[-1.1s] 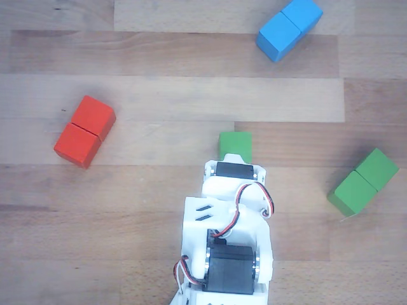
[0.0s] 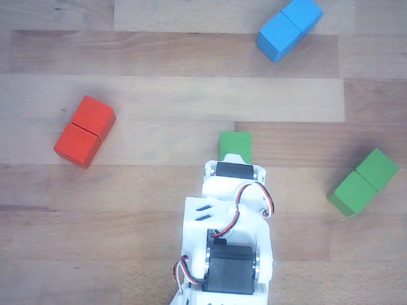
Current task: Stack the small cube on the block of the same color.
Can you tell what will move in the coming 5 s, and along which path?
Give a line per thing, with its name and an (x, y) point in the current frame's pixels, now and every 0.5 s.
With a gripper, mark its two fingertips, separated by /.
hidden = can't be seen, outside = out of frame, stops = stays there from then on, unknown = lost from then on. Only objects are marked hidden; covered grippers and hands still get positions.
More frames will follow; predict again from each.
white robot gripper: (233, 156)/(233, 164) (234, 156)/(233, 163) (235, 153)/(234, 160) (237, 154)/(236, 162) (238, 147)/(236, 169) (238, 135)/(236, 169) (237, 125)/(235, 165) (237, 130)/(235, 162) (237, 135)/(235, 162) (242, 118)/(239, 149) (321, 106)/(309, 136)

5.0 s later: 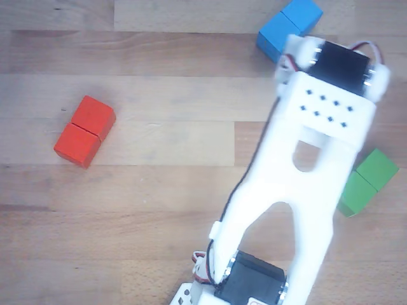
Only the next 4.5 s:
white robot gripper: (321, 106)/(309, 136) (387, 156)/(366, 178) (387, 165)/(366, 185) (384, 149)/(358, 177) (376, 122)/(345, 164) (314, 73)/(294, 139) (257, 65)/(248, 144) (242, 108)/(237, 157) (235, 147)/(234, 162) (233, 155)/(232, 163)

